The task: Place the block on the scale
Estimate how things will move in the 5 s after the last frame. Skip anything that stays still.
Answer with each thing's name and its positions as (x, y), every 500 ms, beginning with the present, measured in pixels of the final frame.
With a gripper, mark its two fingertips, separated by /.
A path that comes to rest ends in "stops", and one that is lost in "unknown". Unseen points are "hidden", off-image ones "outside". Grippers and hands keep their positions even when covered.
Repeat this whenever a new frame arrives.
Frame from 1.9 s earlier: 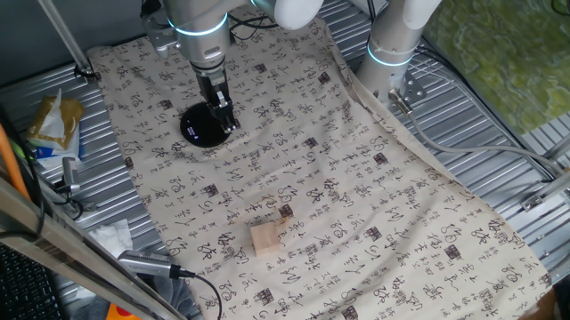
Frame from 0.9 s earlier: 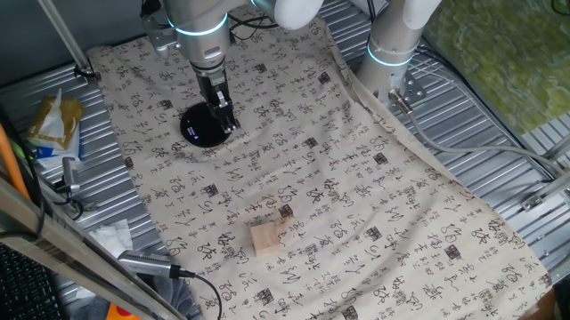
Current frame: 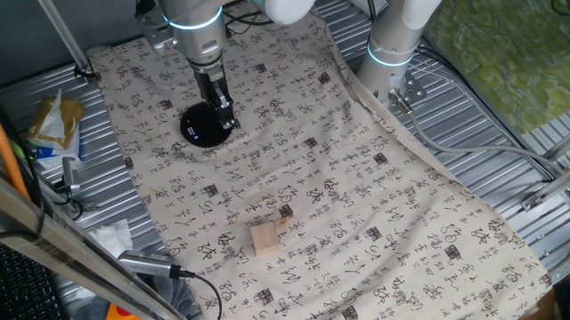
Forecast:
gripper: (226, 125)/(214, 108) (222, 122)/(217, 115) (218, 119)/(218, 119) (216, 120)/(216, 120) (216, 120)/(216, 120) (214, 122)/(214, 122) stops

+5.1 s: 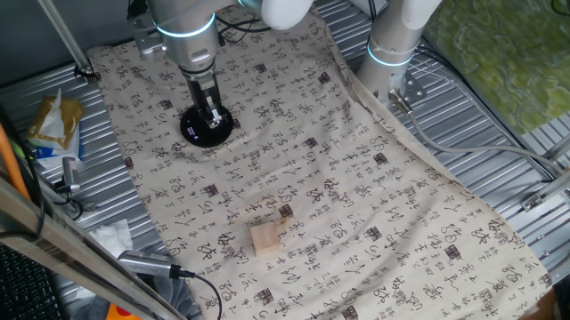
gripper: (212, 125)/(212, 125) (212, 125)/(212, 125) (212, 125)/(212, 125) (212, 124)/(212, 124) (213, 124)/(213, 124) (213, 129)/(210, 124) (217, 139)/(211, 127) (218, 147)/(213, 134) (217, 151)/(212, 138) (218, 156)/(213, 143) (218, 162)/(214, 149)

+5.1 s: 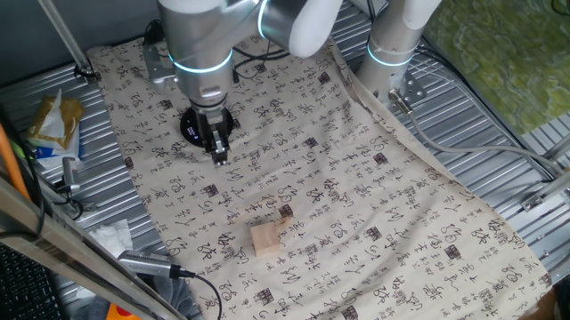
gripper: (218, 163)/(214, 150) (217, 170)/(212, 157) (214, 180)/(210, 166) (212, 189)/(209, 175) (213, 188)/(209, 174) stops

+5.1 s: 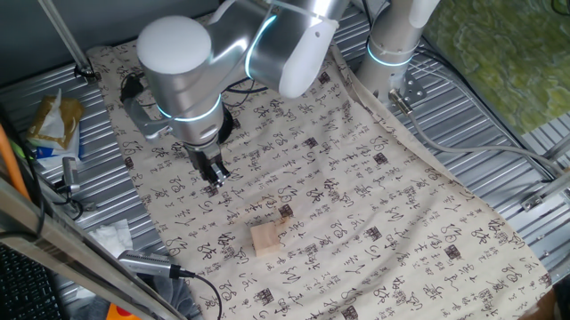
gripper: (214, 183)/(209, 177) (213, 184)/(208, 179) (213, 184)/(208, 178) (214, 185)/(209, 179) (219, 195)/(211, 183) (229, 211)/(221, 198) (238, 224)/(231, 210) (247, 234)/(236, 213) (253, 236)/(243, 215) (258, 242)/(243, 214) (259, 244)/(244, 217)

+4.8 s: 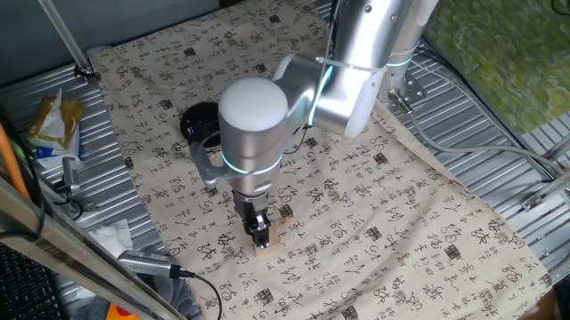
wooden block: (265, 239) (265, 239) (265, 239) (265, 239) (265, 239) (265, 239) (265, 240) (265, 240) (265, 242) (255, 231) (241, 204)
gripper: (258, 243)/(244, 215) (260, 245)/(246, 217) (257, 247)/(249, 218) (257, 250)/(250, 221) (260, 254)/(251, 225) (262, 255)/(252, 226) (263, 256)/(253, 227) (262, 252)/(253, 231) (261, 249)/(250, 229) (251, 240)/(240, 220) (237, 213)/(223, 196)

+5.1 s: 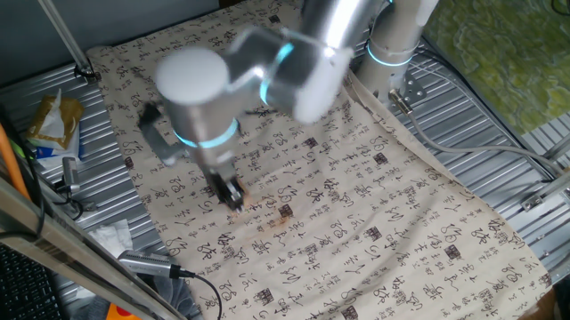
wooden block: (238, 198) (229, 174) (226, 157) (224, 139) (224, 136) (224, 136) (225, 136) (225, 136) (225, 136) (223, 133) (217, 129)
gripper: (237, 213)/(223, 196) (227, 185)/(212, 169) (226, 160)/(211, 146) (225, 142)/(209, 130) (224, 139)/(208, 127) (223, 140)/(208, 128) (223, 140)/(209, 127) (222, 141)/(210, 126) (222, 141)/(210, 126) (221, 141)/(209, 126) (216, 136)/(204, 121)

